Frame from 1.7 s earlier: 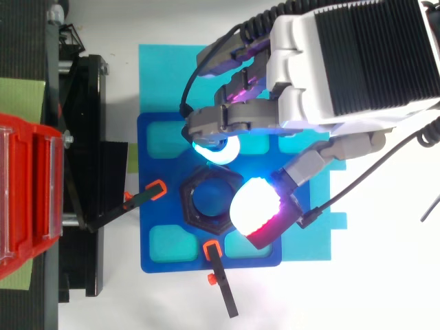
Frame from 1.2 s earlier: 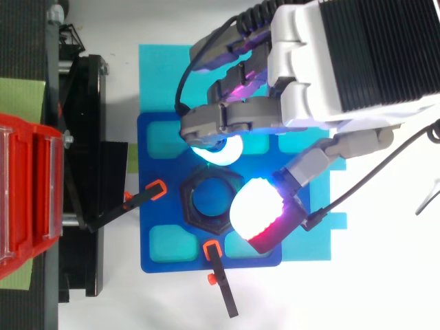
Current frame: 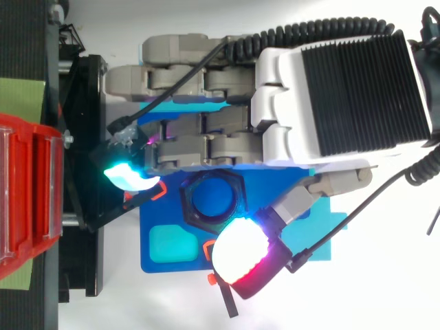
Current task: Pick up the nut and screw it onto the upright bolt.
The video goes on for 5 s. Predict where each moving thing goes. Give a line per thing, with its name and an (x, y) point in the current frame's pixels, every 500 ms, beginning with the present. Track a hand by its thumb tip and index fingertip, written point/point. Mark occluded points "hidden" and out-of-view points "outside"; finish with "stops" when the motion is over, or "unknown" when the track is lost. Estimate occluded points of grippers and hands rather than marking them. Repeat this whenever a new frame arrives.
five-fingered robot hand: (232, 261)/(124, 177) (236, 254)/(149, 176) (240, 246)/(172, 172) (248, 227)/(194, 157) (262, 200)/(215, 138) (261, 204)/(178, 128) (258, 233)/(172, 158) (258, 238)/(180, 165) (259, 223)/(202, 153) (261, 208)/(208, 140) (260, 223)/(166, 147)

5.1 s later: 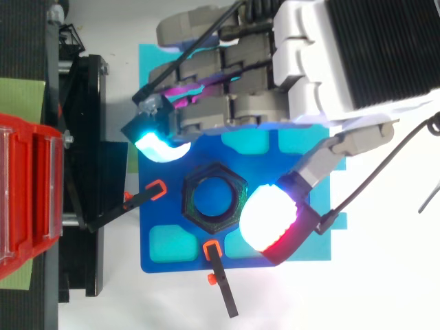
five-fingered robot hand: (259, 227)/(157, 150) (249, 256)/(155, 183) (249, 248)/(175, 174) (249, 235)/(188, 165) (249, 222)/(197, 156) (249, 214)/(204, 147) (247, 219)/(196, 150) (241, 246)/(168, 172) (236, 272)/(139, 195) (234, 283)/(129, 205) (237, 274)/(144, 198)

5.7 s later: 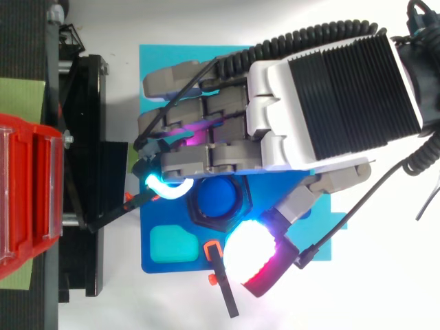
five-fingered robot hand: (242, 260)/(166, 188) (244, 247)/(177, 177) (251, 233)/(191, 166) (260, 215)/(209, 154) (266, 200)/(227, 138) (263, 203)/(194, 136) (254, 229)/(159, 159) (247, 256)/(139, 187) (248, 256)/(144, 188) (250, 253)/(149, 186) (253, 252)/(157, 185)

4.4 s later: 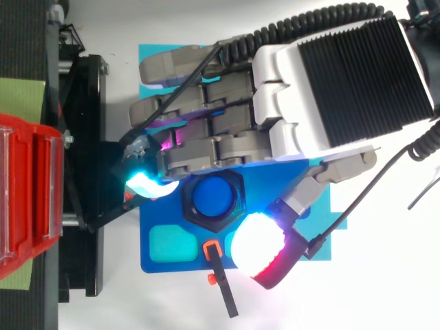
five-fingered robot hand: (250, 254)/(147, 186) (252, 253)/(156, 185) (256, 247)/(166, 180) (261, 234)/(186, 169) (269, 214)/(221, 157) (279, 190)/(239, 134) (297, 177)/(218, 113) (285, 242)/(172, 170) (261, 283)/(156, 209) (259, 275)/(160, 207) (248, 268)/(153, 202)

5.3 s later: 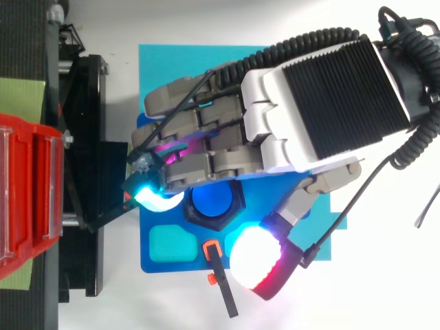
five-fingered robot hand: (247, 266)/(155, 200) (255, 233)/(179, 170) (263, 204)/(206, 146) (265, 199)/(181, 137) (248, 228)/(122, 166) (235, 247)/(107, 193) (246, 253)/(131, 204) (255, 255)/(150, 206) (262, 248)/(162, 197) (265, 234)/(172, 182) (271, 218)/(192, 163)

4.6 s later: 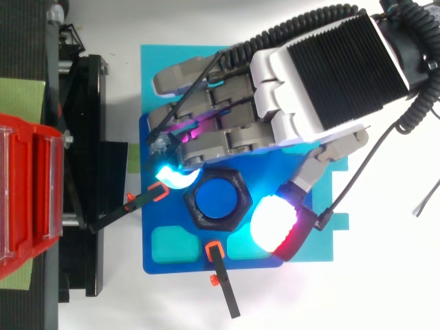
five-fingered robot hand: (266, 231)/(175, 179) (272, 215)/(196, 159) (274, 208)/(212, 148) (256, 232)/(171, 177) (241, 252)/(136, 201) (243, 243)/(150, 193) (245, 228)/(170, 175) (250, 212)/(182, 161) (251, 212)/(191, 157) (245, 232)/(155, 177) (239, 252)/(118, 197)

